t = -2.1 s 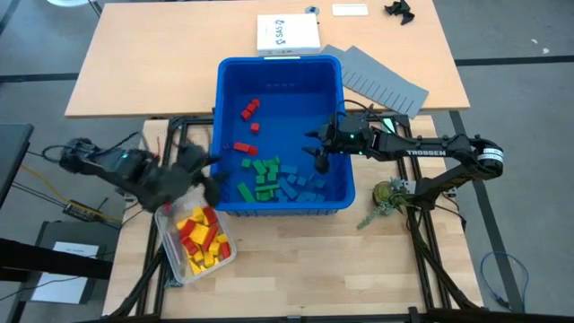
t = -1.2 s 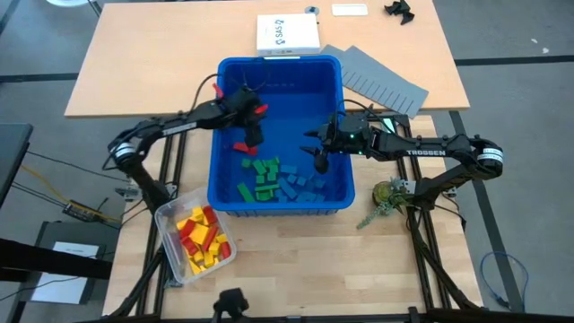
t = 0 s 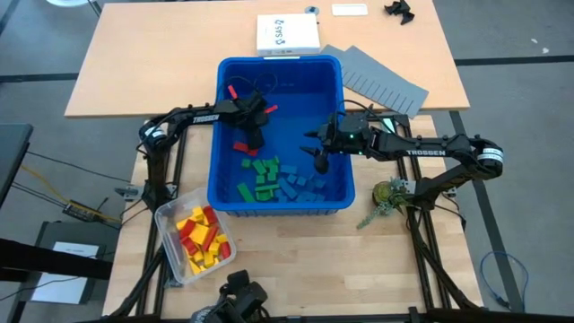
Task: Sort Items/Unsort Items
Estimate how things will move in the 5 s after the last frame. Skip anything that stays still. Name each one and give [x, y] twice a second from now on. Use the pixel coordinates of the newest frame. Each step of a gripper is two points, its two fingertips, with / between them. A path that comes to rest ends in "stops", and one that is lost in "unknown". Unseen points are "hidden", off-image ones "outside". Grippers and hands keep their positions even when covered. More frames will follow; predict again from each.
small red block: hidden hidden hidden [243, 153] [228, 184] hidden [187, 243] stops
robot's left gripper: [255, 123]/[259, 133] [255, 125]/[257, 131] [260, 117]/[262, 124] [247, 142]/[250, 151] [213, 198]/[215, 205] [196, 211]/[200, 220] [218, 186]/[223, 201] [241, 91]/[254, 106] [253, 83]/[262, 96] [254, 91]/[262, 103] [244, 100]/[250, 112]

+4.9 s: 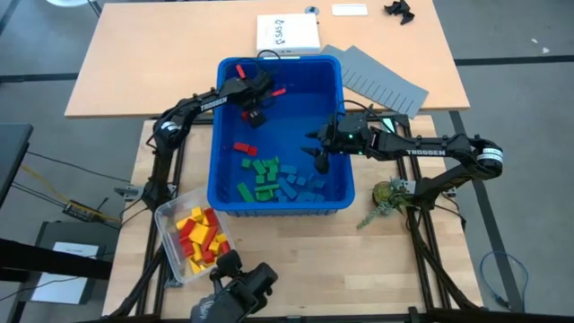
small red block: [246, 114] hidden hidden hidden hidden hidden hidden hidden [270, 125] hidden hidden
robot's left gripper: [244, 100]/[251, 111] [241, 107]/[247, 119] [244, 105]/[249, 117] [247, 108]/[252, 120] [247, 116]/[251, 127] [257, 119]/[260, 131] [255, 119]/[260, 129] [254, 127]/[259, 137] [261, 127]/[262, 128] [268, 119]/[271, 122] [263, 118]/[274, 126]

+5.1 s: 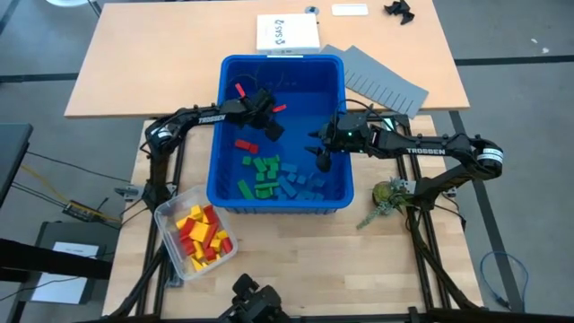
small red block: hidden [270, 121] [277, 120] [252, 140] [227, 187] [215, 223] [213, 240] stops
robot's left gripper: [264, 119]/[274, 128] [267, 125]/[273, 130] [280, 112]/[285, 118] [255, 131]/[259, 139] [224, 184]/[227, 192] [210, 218]/[213, 229] [224, 188]/[229, 202] [254, 94]/[267, 106] [265, 68]/[277, 77] [260, 84]/[270, 92] [252, 97]/[260, 105]

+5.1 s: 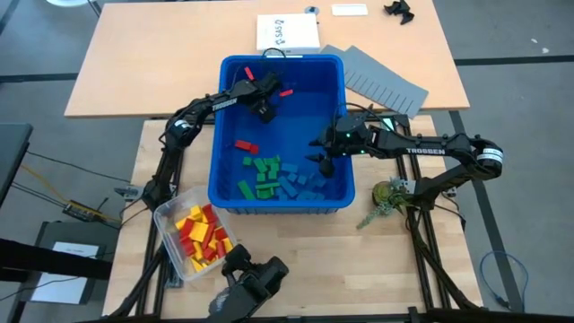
robot's left gripper: [251, 97]/[259, 106] [250, 99]/[256, 109] [261, 107]/[266, 118] [247, 102]/[255, 110] [255, 108]/[263, 116] [266, 112]/[272, 122] [266, 116]/[273, 124] [272, 117]/[276, 122] [277, 103]/[280, 110] [243, 127]/[248, 135] [201, 195]/[205, 202]

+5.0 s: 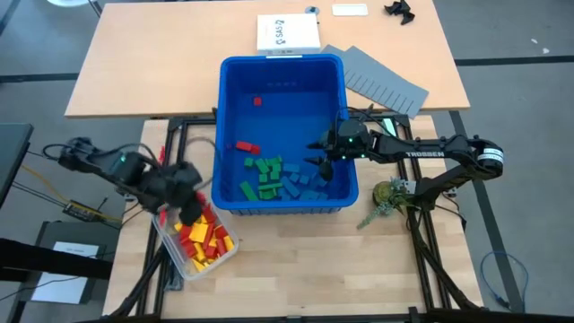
small red block: [199, 196] [203, 210] stops
small red block: [257, 101] [257, 101] [257, 101] hidden hidden hidden hidden hidden hidden hidden [268, 119]
robot's left gripper: [201, 195]/[205, 202] [194, 208]/[200, 223] [226, 147]/[236, 164] [260, 107]/[274, 119] [261, 87]/[275, 95] [262, 88]/[272, 94] [259, 85]/[268, 92] [265, 88]/[272, 97] [259, 91]/[267, 99] [258, 101]/[267, 107] [266, 109]/[274, 115]

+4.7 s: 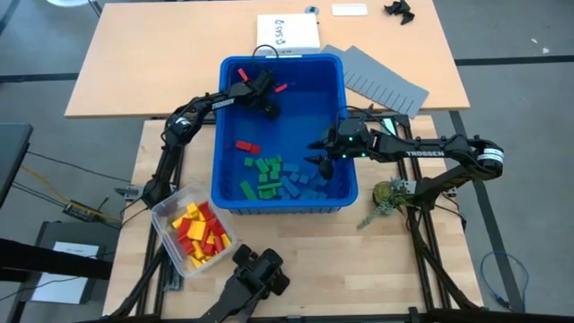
small red block: hidden [268, 119] [269, 119] [269, 119] hidden hidden hidden hidden hidden [282, 134] [282, 134]
robot's left gripper: [261, 104]/[269, 110] [267, 114]/[276, 120] [272, 105]/[281, 112] [267, 115]/[276, 121] [269, 119]/[279, 125] [275, 120]/[279, 123] [281, 117]/[283, 118] [287, 108]/[288, 109] [285, 98]/[288, 100] [282, 111]/[289, 119] [283, 126]/[282, 137]

